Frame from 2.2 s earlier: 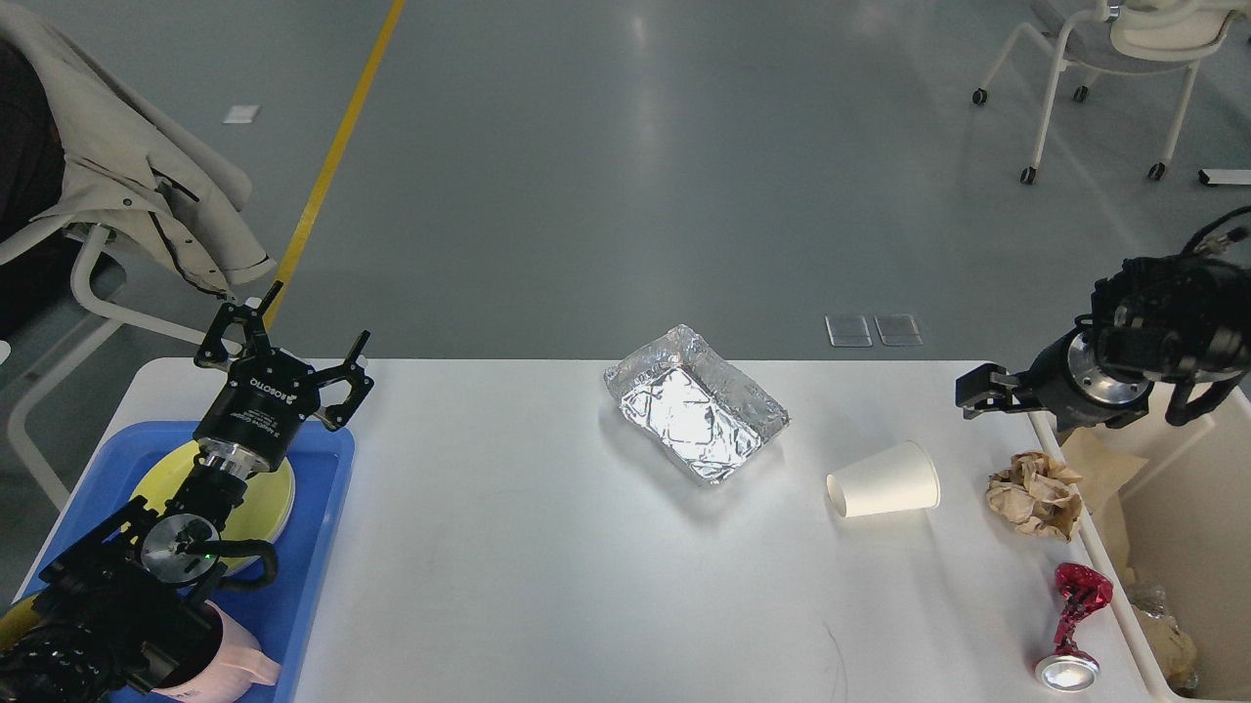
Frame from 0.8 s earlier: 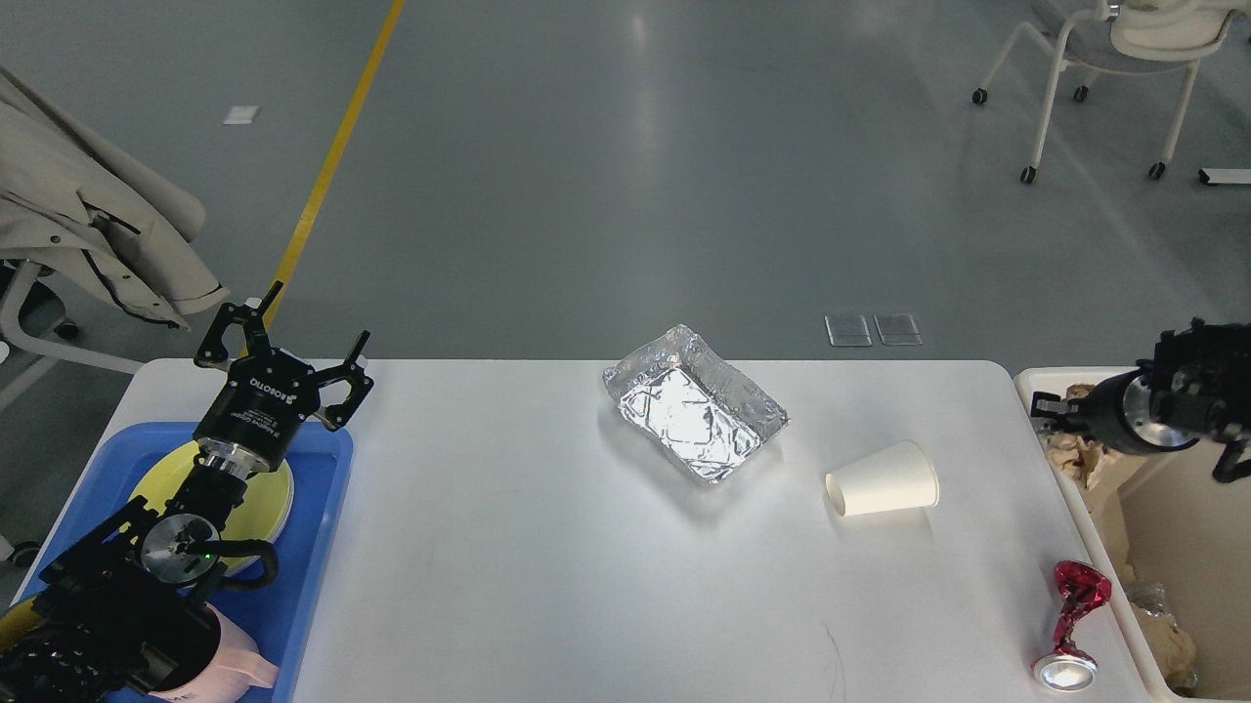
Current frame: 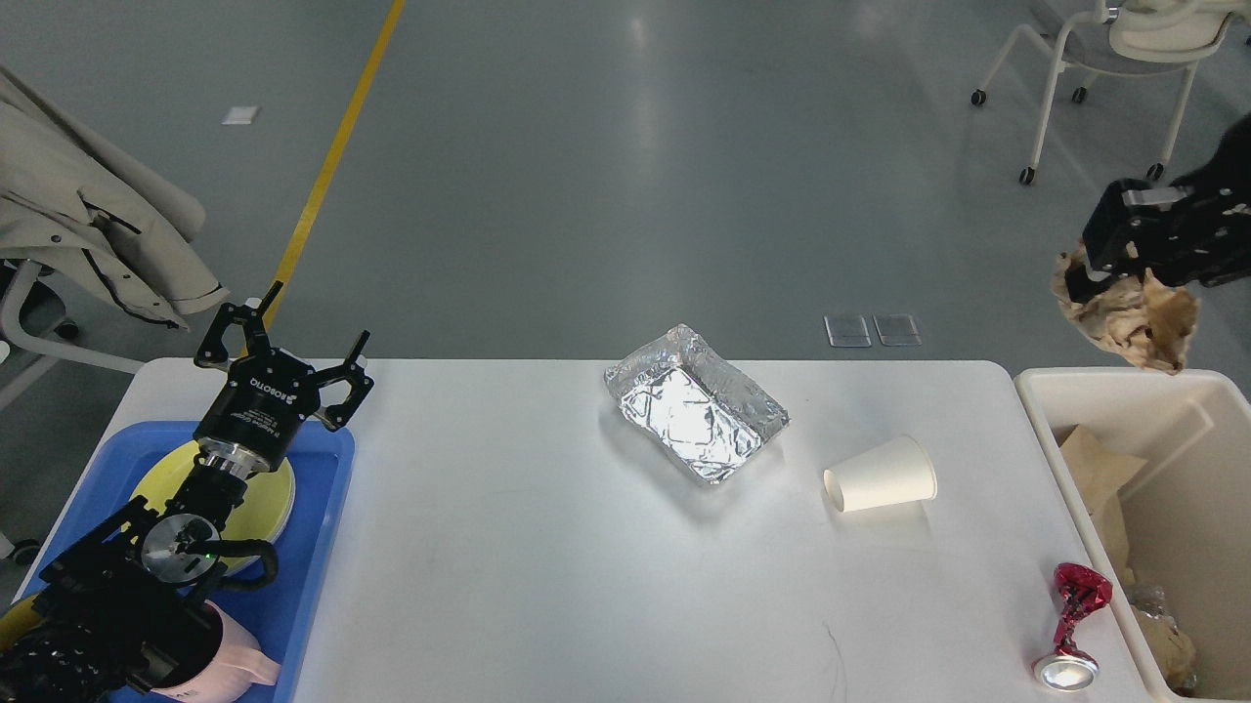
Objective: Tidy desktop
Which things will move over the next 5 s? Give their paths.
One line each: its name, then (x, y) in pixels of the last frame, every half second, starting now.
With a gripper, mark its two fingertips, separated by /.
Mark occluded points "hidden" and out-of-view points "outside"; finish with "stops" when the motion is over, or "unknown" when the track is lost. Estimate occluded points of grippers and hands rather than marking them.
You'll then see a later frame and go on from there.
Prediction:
crumpled brown paper: (1128, 312) (1208, 453) hidden hidden hidden hidden hidden hidden hidden hidden hidden
crushed red can: (1073, 625) (1069, 622) (1069, 622) (1071, 624) (1073, 625) (1073, 625) (1071, 625) (1068, 623) (1086, 587) (1162, 441) (1216, 258)
robot's right gripper: (1118, 306)/(1118, 306) (1215, 481)/(1215, 481) (1142, 494)/(1235, 511) (1130, 382)/(1221, 409) (982, 248)/(1093, 252) (1055, 497)/(1158, 512) (1042, 587)/(1134, 611) (1043, 622)/(1069, 629) (1059, 613)/(1059, 613) (1167, 446)/(1167, 446) outside

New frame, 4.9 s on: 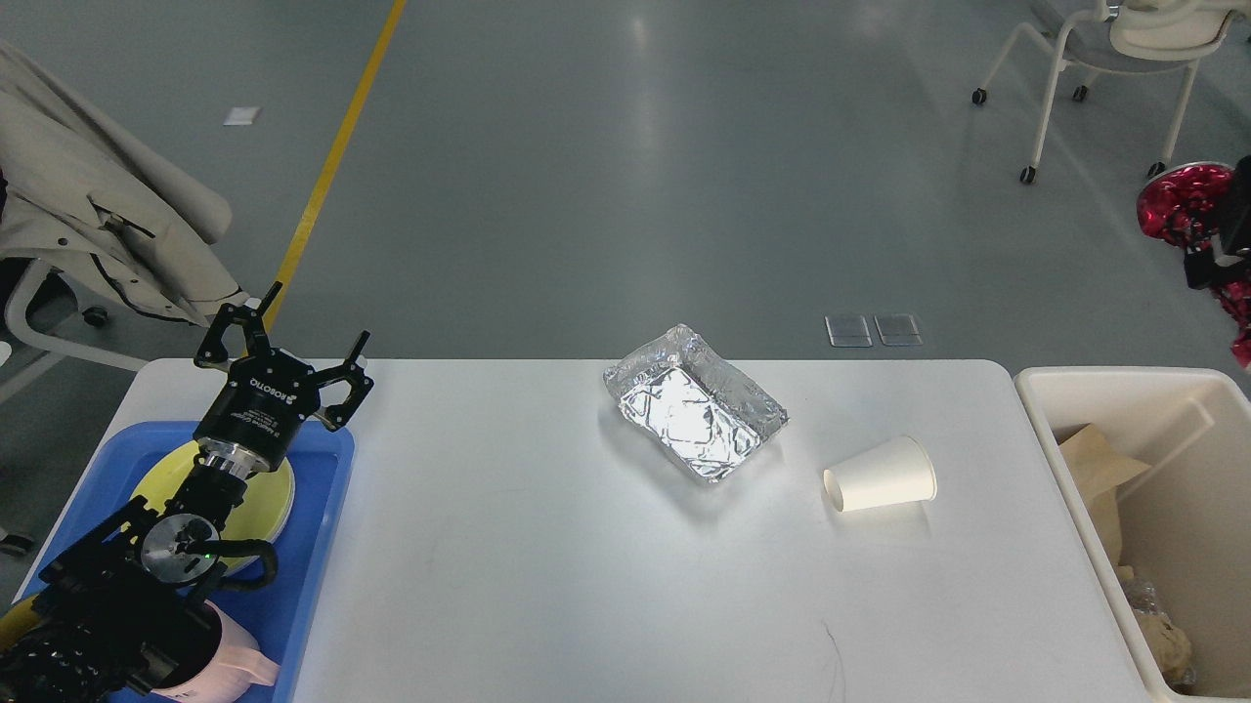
crushed red can: (1216, 258) hidden (1199, 542) (1130, 600) stops
white paper cup: (882, 475) (878, 473) (878, 473) (878, 473) (880, 475) (879, 474) (878, 473) (876, 476) (885, 467) (978, 355) (1128, 113)
robot's right gripper: (1219, 271)/(1219, 271) outside (1181, 501)/outside (1092, 445)/(1182, 472) (973, 203)/(1082, 213) (925, 357)/(1010, 361) (893, 417)/(966, 451) (871, 450)/(924, 507) (873, 480)/(873, 480) (1005, 343)/(1005, 343) (1170, 152)/(1170, 152)

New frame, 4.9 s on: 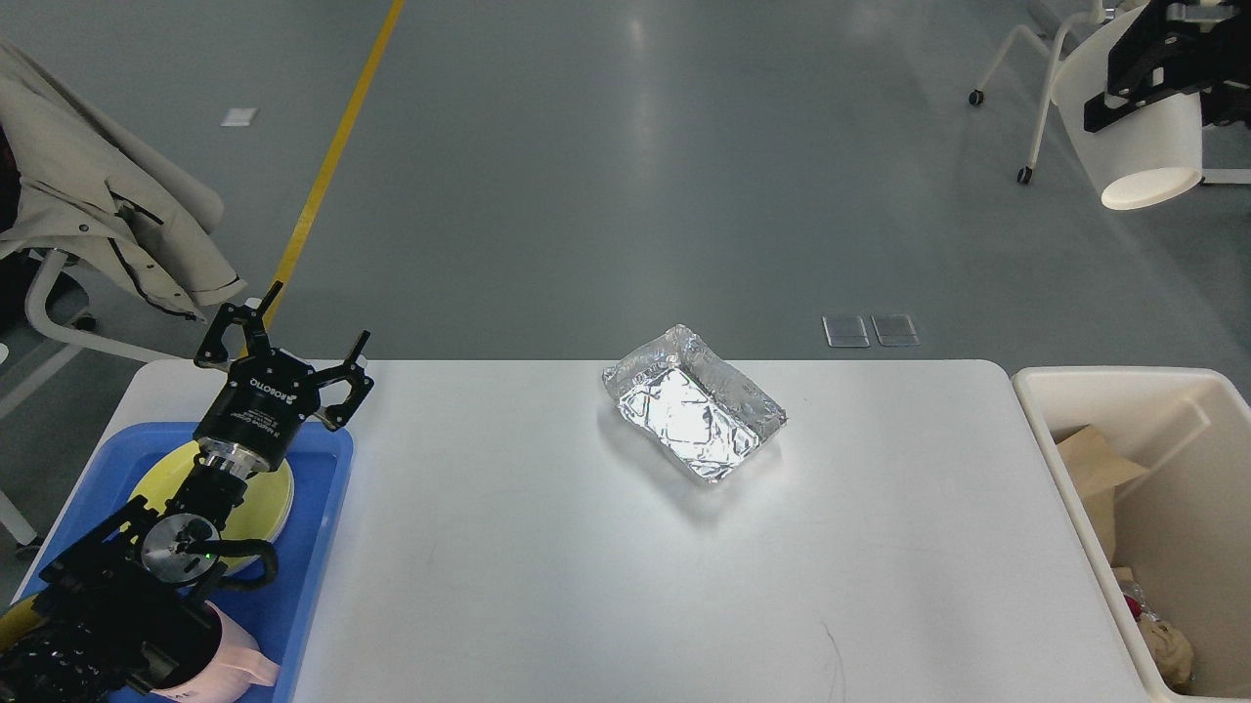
white paper cup: (1128, 113) hidden (1212, 523) (1162, 597) (1147, 625) (1152, 629) (1146, 624) (1144, 621) hidden hidden (1144, 621)
aluminium foil tray: (694, 404) (694, 404) (694, 404) (694, 404) (696, 405) (702, 407) (697, 405) (694, 404) (695, 410) (751, 352) (881, 198)
robot's right gripper: (1121, 127)/(1121, 127) outside (1169, 513)/outside (1159, 454)/(1249, 489) (910, 293)/(1014, 291) (828, 316)/(908, 340) (762, 402)/(815, 453) (740, 436)/(795, 477) (742, 468)/(762, 482) (758, 458)/(758, 458) (1006, 188)/(1006, 188)

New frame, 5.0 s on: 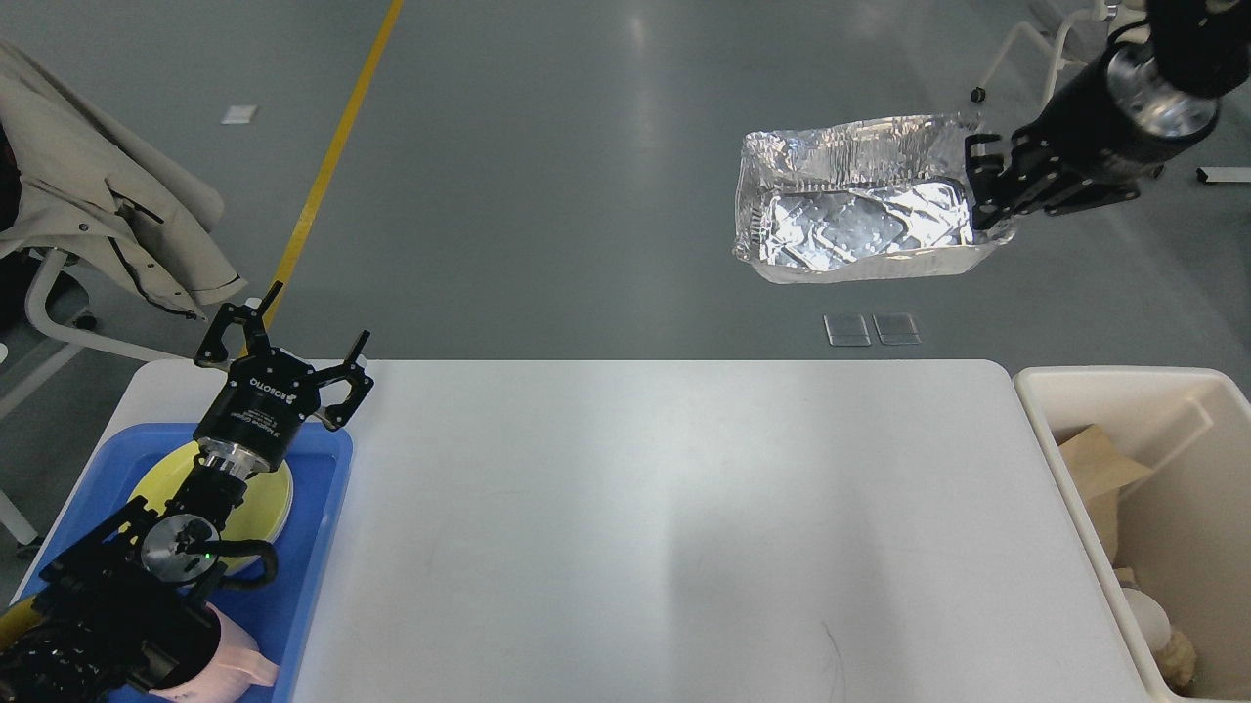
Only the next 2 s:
aluminium foil tray: (872, 199) (1127, 170) (1198, 434) (1149, 515) (1146, 533)
robot's right gripper: (1000, 198)/(1000, 198) outside outside (1235, 512)/outside outside

